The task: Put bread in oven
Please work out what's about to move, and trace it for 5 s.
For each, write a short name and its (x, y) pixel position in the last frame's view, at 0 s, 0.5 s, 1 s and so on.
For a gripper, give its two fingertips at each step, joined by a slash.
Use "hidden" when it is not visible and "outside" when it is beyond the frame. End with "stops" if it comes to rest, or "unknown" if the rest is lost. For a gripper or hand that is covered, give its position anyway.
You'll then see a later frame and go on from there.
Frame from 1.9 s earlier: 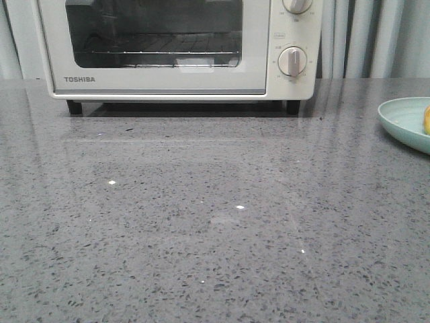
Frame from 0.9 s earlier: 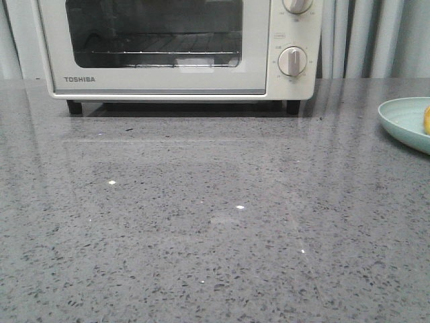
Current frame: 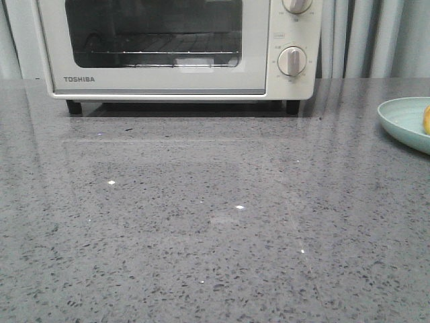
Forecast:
oven door with glass window: (155, 39) (155, 39) (155, 39) (155, 39) (155, 39) (155, 39) (155, 39) (153, 45) (149, 70) (146, 95) (144, 116)

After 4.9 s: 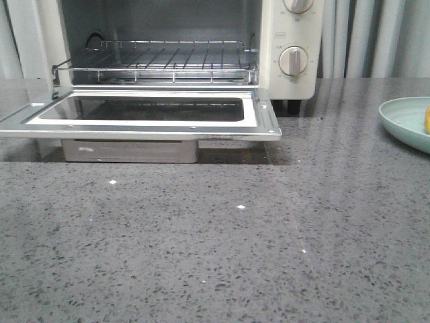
golden croissant bread: (427, 120) (427, 120) (427, 120) (427, 120) (427, 119) (428, 91) (427, 30) (381, 4) (271, 12) (183, 22) (182, 40)

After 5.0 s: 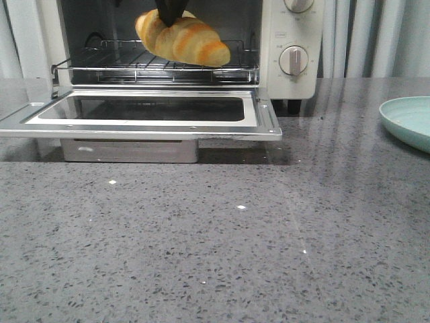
black robot gripper: (169, 27)/(181, 18) (160, 29)/(182, 14) outside outside outside outside outside outside outside outside outside

